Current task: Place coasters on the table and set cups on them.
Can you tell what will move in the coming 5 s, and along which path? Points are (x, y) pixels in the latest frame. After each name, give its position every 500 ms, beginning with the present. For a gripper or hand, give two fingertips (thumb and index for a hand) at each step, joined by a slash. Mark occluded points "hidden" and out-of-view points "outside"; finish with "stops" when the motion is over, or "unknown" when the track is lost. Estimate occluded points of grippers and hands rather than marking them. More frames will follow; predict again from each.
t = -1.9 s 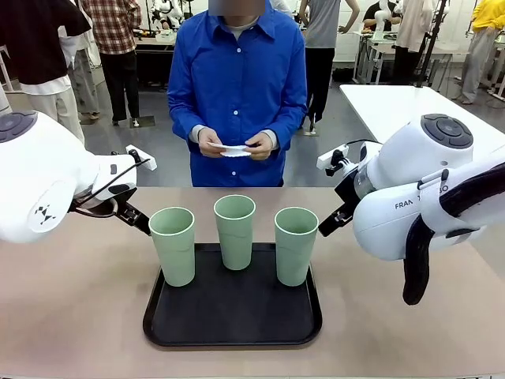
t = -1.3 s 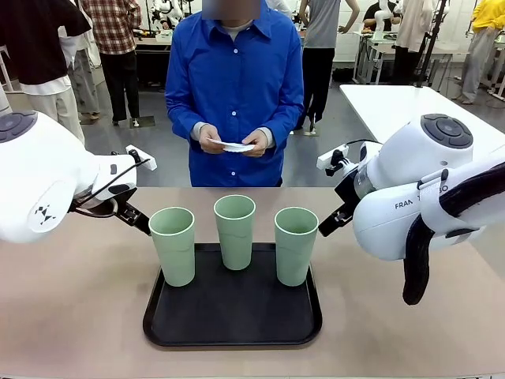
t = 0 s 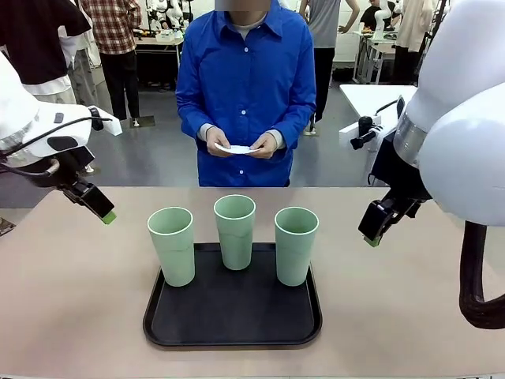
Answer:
white scalloped coaster: (241, 150) (239, 153) (238, 155) (238, 156) (239, 155) (240, 154) (241, 157) (276, 162) (367, 191) (383, 217) (385, 223)
hand on the left: (230, 148)/(230, 154) (226, 150)/(224, 157) (225, 152)/(223, 157) (224, 152)/(223, 158) (224, 152)/(224, 158) (225, 152)/(225, 158) (226, 153)/(226, 159) (220, 150)/(226, 155) stops
hand on the right: (251, 148)/(249, 154) (248, 151)/(246, 157) (248, 152)/(247, 158) (248, 153)/(249, 159) (248, 153)/(247, 158) (249, 152)/(246, 158) (252, 155)/(249, 160) (288, 158)/(282, 164) (368, 185)/(374, 182) (381, 206)/(373, 205) (312, 178)/(298, 185)
robot's left gripper: (110, 220)/(81, 200) (116, 218)/(88, 198) (99, 181)/(74, 187) (44, 145)/(36, 175) (2, 152)/outside outside (7, 168)/outside stops
robot's right gripper: (406, 215)/(370, 241) (405, 212)/(370, 237) (437, 210)/(398, 202) (494, 206)/(469, 164) outside/(502, 170) outside outside stops

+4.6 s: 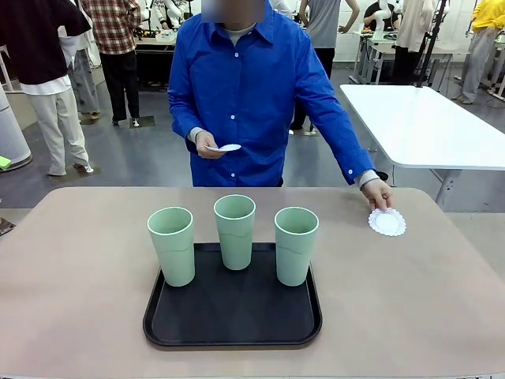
stack of white scalloped coasters: (223, 148) (226, 150) (223, 152) (215, 155) (217, 154) (227, 155) (231, 156) (230, 154) (229, 151) (231, 150) (233, 150)
hand on the left: (217, 148)/(225, 152) (219, 149)/(226, 154) (216, 151)/(221, 157) (210, 154)/(213, 159) (212, 153)/(216, 159) (222, 154)/(225, 160) (226, 154)/(228, 160) (226, 153)/(227, 159) (225, 150)/(226, 157) stops
hand on the right: (383, 210)/(373, 210) (294, 170)/(279, 179) (247, 154)/(233, 164) (226, 153)/(220, 159) (228, 152)/(223, 158) (238, 152)/(233, 159) (241, 153)/(236, 159) (239, 151)/(236, 157) stops
robot's right gripper: outside outside outside outside outside outside (438, 144)/(432, 152) (397, 153)/(388, 162) (397, 152)/(391, 164) (356, 180)/(362, 202) (350, 190)/(364, 212)

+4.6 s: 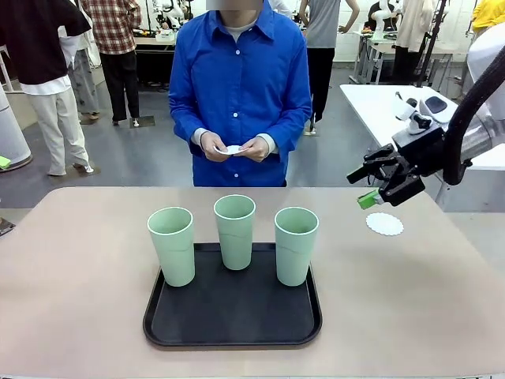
robot's right gripper: (351, 181)/(360, 204) (350, 190)/(365, 212) (350, 189)/(364, 211) (350, 191)/(365, 213) (350, 204)/(366, 230) (348, 206)/(363, 233) (348, 205)/(362, 232) (346, 206)/(359, 232) (336, 212)/(347, 237) (331, 224)/(342, 249) (318, 225)/(329, 249)

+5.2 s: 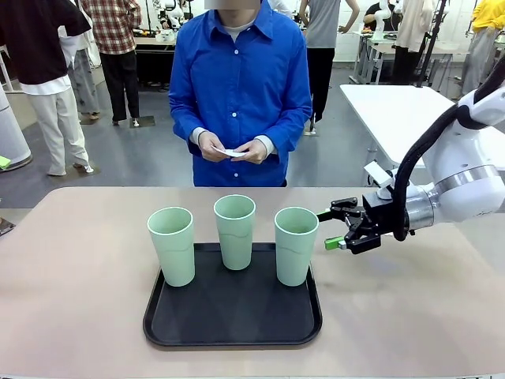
light green plastic cup: (295, 246) (295, 246) (295, 246) (295, 246) (295, 246) (295, 246) (295, 246) (295, 245) (296, 237) (303, 211) (313, 175)
robot's right gripper: (315, 222)/(325, 246) (315, 221)/(325, 245) (315, 223)/(324, 246) (307, 229)/(318, 253) (302, 234)/(313, 259) (293, 237)/(304, 261) (289, 242)/(301, 266) (287, 253)/(287, 255) (286, 240)/(298, 261) (298, 206)/(306, 226) (306, 176)/(312, 197)

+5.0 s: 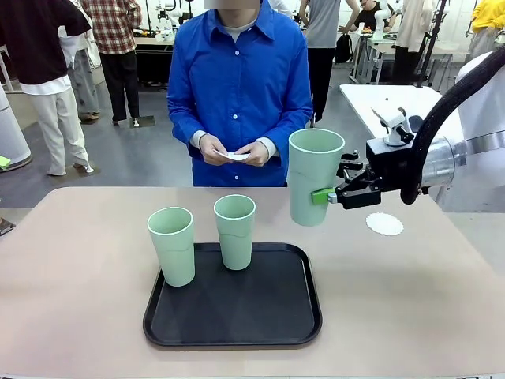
light green plastic cup: (313, 175) (322, 171) (391, 144) (403, 145) (407, 145) (406, 151) (403, 164) (398, 175) (401, 179) (400, 179) (396, 186)
robot's right gripper: (306, 176)/(312, 197) (313, 173)/(318, 194) (384, 145)/(383, 159) (401, 147)/(399, 158) (403, 148)/(400, 159) (401, 150)/(399, 161) (400, 163)/(401, 175) (391, 176)/(396, 188) (394, 179)/(400, 191) (393, 180)/(400, 192) (389, 185)/(397, 198)

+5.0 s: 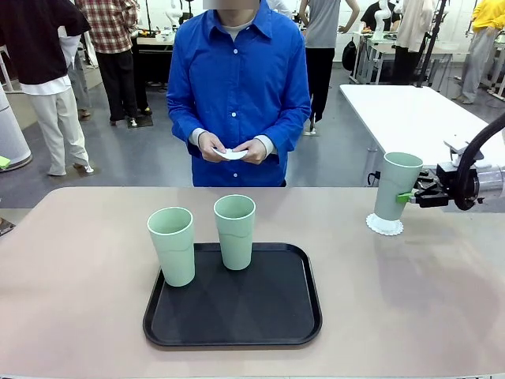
light green plastic cup: (396, 186) (395, 190) (394, 193) (393, 197) stops
robot's right gripper: (389, 185)/(397, 198) (386, 191)/(393, 204) (386, 194)/(392, 208) (386, 196)/(393, 210) (387, 196)/(396, 212) (388, 197)/(397, 213) (391, 195)/(399, 211) (393, 198)/(403, 214) (398, 200)/(409, 216) (428, 197)/(433, 212) (455, 197)/(449, 209)

